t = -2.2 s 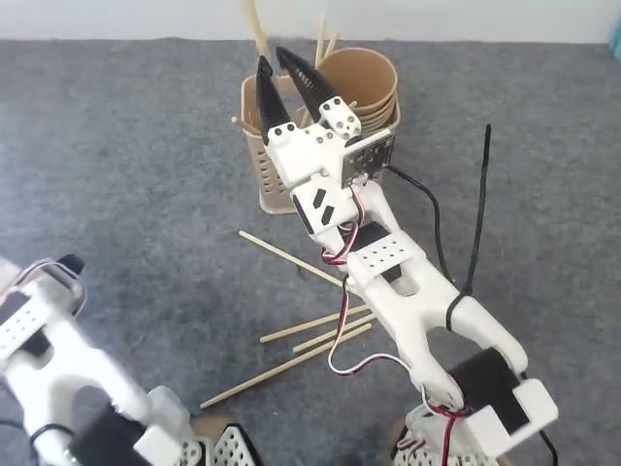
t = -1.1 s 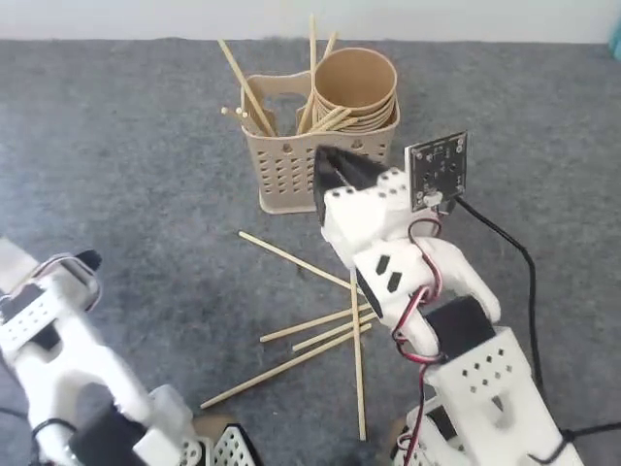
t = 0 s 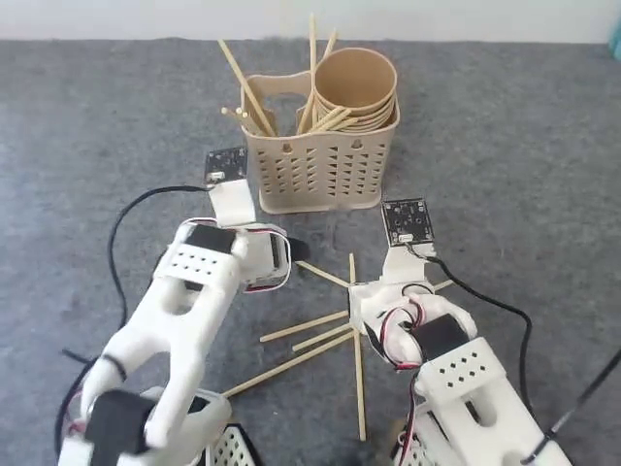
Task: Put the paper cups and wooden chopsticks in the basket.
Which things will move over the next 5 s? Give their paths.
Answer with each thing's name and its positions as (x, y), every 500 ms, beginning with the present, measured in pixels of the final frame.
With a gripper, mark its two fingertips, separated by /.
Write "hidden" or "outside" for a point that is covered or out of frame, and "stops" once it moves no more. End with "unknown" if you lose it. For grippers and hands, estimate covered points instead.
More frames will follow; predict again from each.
wooden chopstick: (313, 269) (289, 294) (265, 318) (213, 314) (146, 304) (114, 300) (106, 296) (84, 270) (58, 238) hidden (15, 115)
wooden chopstick: (357, 347) (334, 358) (310, 368) (301, 373) (301, 373) (301, 373) (301, 373) (298, 306) (294, 223) (332, 117) (321, 72)
left gripper: (257, 243)/(308, 252) (250, 252)/(283, 257) (243, 261)/(258, 262) (192, 265)/(199, 263) (115, 277)/(122, 273) (84, 282)/(90, 277) (73, 281)/(79, 275) (43, 248)/(48, 239) (7, 207)/(13, 195) (0, 149)/(1, 142) (0, 117)/(0, 112)
right gripper: (359, 311)/(366, 310) (356, 315)/(363, 313) (353, 320)/(360, 317) (332, 337)/(344, 330) (298, 352)/(317, 338) (277, 354)/(298, 337) (276, 349)/(286, 341) (277, 282)/(286, 276) (277, 201)/(289, 193) (330, 85)/(350, 80) (312, 27)/(328, 24)

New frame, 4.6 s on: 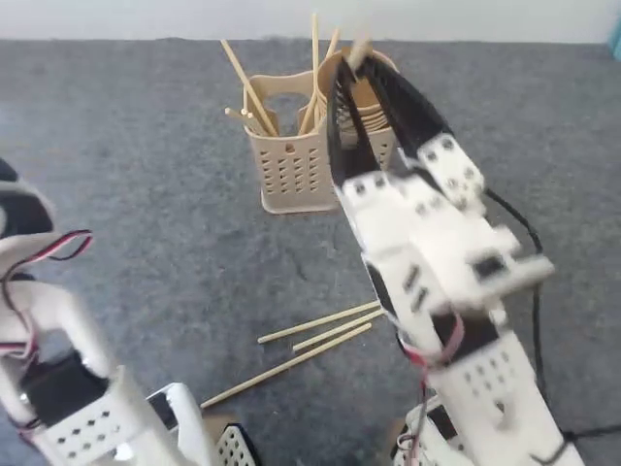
wooden chopstick: hidden (15, 115) (14, 109) (82, 5) (223, 5) (261, 46) (286, 95) (316, 121) stops
wooden chopstick: (342, 95) (315, 66) (316, 109) (317, 113) (317, 113) (317, 113) (317, 113) (302, 139) stops
left gripper: (0, 136)/(0, 131) (0, 112)/(0, 107) (0, 107)/(0, 102) (5, 0)/(21, 0) (180, 0)/(196, 0) (235, 6)/(247, 5) (260, 23)/(303, 27) (173, 64)/(256, 65) (155, 199)/(223, 195) (277, 303)/(324, 328) (303, 311)/(340, 339)
right gripper: (343, 60)/(365, 56) (305, 18)/(319, 16) (312, 26)/(339, 13) (402, 139)/(408, 137) (408, 240)/(412, 238) (403, 249)/(408, 247) (402, 253)/(407, 251) (401, 256)/(406, 254) (419, 261)/(425, 259) (534, 297)/(540, 296) (539, 304)/(545, 304)

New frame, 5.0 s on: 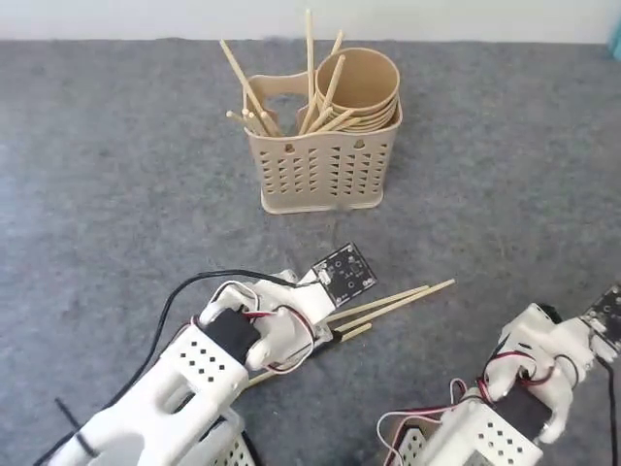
wooden chopstick: (316, 121) (316, 121) (316, 121) (316, 121) (316, 121) (316, 121) (316, 121) (313, 122) (305, 125) (296, 128) (293, 129)
wooden chopstick: (344, 314) hidden hidden hidden (309, 257) (307, 263) stops
wooden chopstick: (374, 316) (374, 314) (373, 313) (365, 319) (351, 334) stops
wooden chopstick: (286, 366) (281, 361) (276, 356) (269, 357) hidden (250, 154) (256, 81) (277, 63) (282, 100) (287, 136) (289, 150)
left gripper: (303, 311)/(340, 339) (313, 320)/(333, 341) (322, 327)/(328, 342) (319, 311)/(323, 322) (282, 218)/(292, 221) (246, 113)/(262, 111) (239, 31)/(255, 29) (233, 31)/(253, 27) (156, 108)/(192, 94) (79, 185)/(130, 161) (54, 273)/(91, 249)
right gripper: (539, 304)/(545, 304) (539, 304)/(545, 304) (539, 304)/(545, 304) (538, 304)/(545, 304) (537, 305)/(543, 305) (535, 304)/(542, 304) (532, 303)/(538, 303) (518, 300)/(526, 298) (490, 289)/(498, 286) (462, 278)/(471, 275) (401, 290)/(418, 281)

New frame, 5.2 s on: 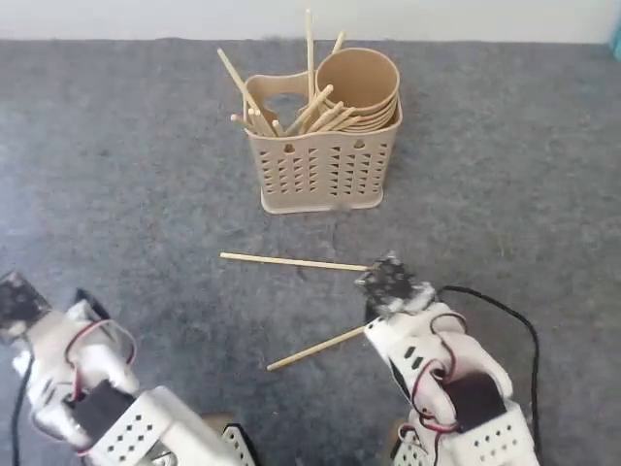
wooden chopstick: (307, 263) (307, 263) (307, 263) (305, 262) (306, 262) (273, 259) (197, 148) (293, 5) (306, 37) (293, 134) (291, 144)
left gripper: (58, 311)/(82, 289) (80, 315)/(89, 308) (80, 313)/(88, 306) (80, 313)/(88, 306) (80, 313)/(88, 306) (80, 313)/(88, 306) (80, 313)/(88, 306) (80, 313)/(88, 306) (85, 309)/(94, 303) stops
right gripper: (369, 301)/(390, 288) (312, 283)/(335, 264) (296, 276)/(314, 254) (296, 266)/(302, 257) (296, 265)/(301, 258) (274, 264)/(279, 257) (202, 162)/(213, 151) (278, 0)/(293, 0) (299, 28)/(311, 27) (308, 56)/(333, 46) (353, 192)/(384, 180)

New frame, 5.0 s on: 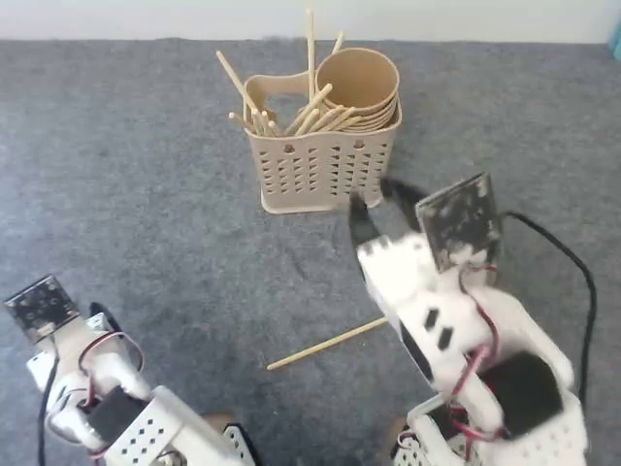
wooden chopstick: (351, 334) (351, 334) (351, 334) (351, 334) (350, 333) (322, 255) (331, 115) (332, 39) (319, 66) (306, 93) (295, 115)
left gripper: (85, 309)/(94, 303) (85, 309)/(94, 303) (85, 309)/(94, 303) (85, 309)/(94, 303) (88, 307)/(97, 301) (89, 306)/(98, 300) (101, 303)/(110, 299) (151, 275)/(160, 273) (162, 284)/(171, 283) (172, 293)/(182, 292) (180, 301)/(190, 300)
right gripper: (353, 192)/(384, 180) (368, 313)/(381, 286) (366, 353)/(370, 327) (352, 340)/(353, 326) (350, 338)/(352, 328) (325, 260)/(334, 249) (320, 115)/(339, 112) (329, 21)/(346, 24) (340, 39)/(354, 40) (351, 57)/(362, 56) (367, 89)/(375, 86)

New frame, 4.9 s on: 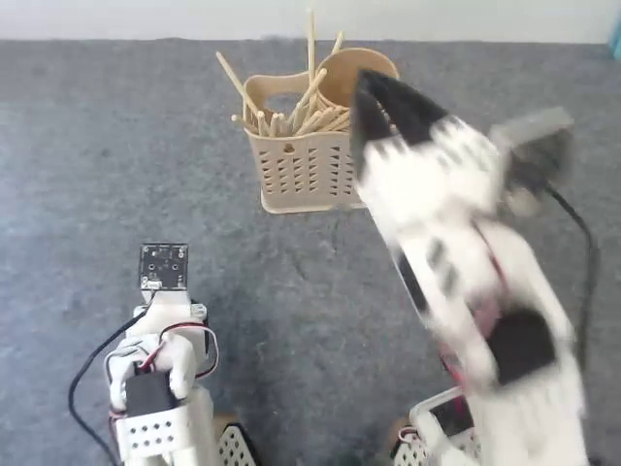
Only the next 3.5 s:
right gripper: (360, 72)/(368, 69) (394, 159)/(402, 156) (429, 245)/(436, 243) (455, 316)/(462, 314) (438, 326)/(445, 324) stops

